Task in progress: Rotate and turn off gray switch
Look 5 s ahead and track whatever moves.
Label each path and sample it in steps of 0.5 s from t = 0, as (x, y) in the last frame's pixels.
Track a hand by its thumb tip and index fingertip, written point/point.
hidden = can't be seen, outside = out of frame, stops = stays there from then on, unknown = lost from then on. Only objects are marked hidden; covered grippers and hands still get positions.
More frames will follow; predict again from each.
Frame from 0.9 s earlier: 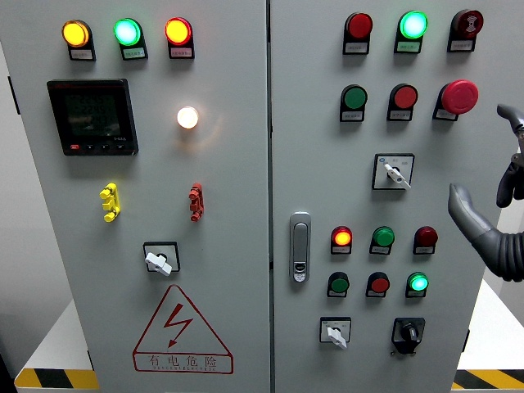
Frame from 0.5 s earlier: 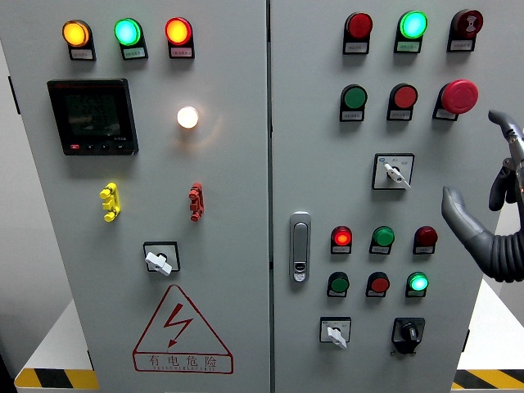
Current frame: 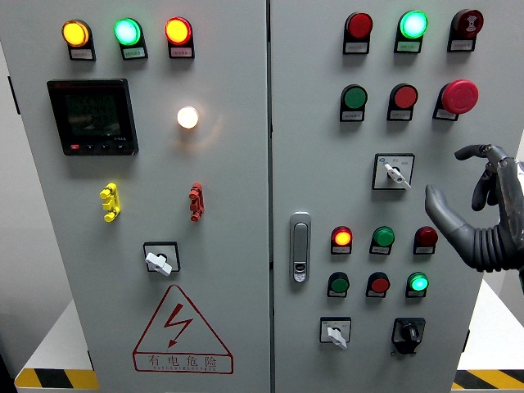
gray five-fingered robot hand: (429, 187)/(456, 156) (409, 192)/(434, 184) (386, 192)/(413, 182) (377, 192)/(405, 183) (374, 189)/(404, 181) (372, 185)/(404, 179) (379, 179)/(404, 180) (382, 175)/(404, 181) (384, 172)/(405, 181) (386, 169)/(406, 182) (393, 165)/(409, 188)

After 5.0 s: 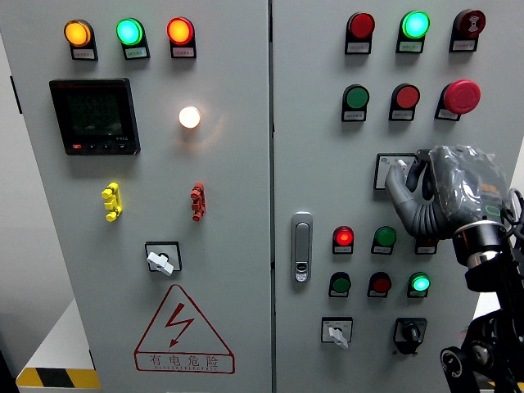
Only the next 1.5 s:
gray five-fingered robot hand: (393, 165)/(409, 188) (410, 161)/(416, 179) (440, 171)/(440, 175) (450, 197)/(457, 171)

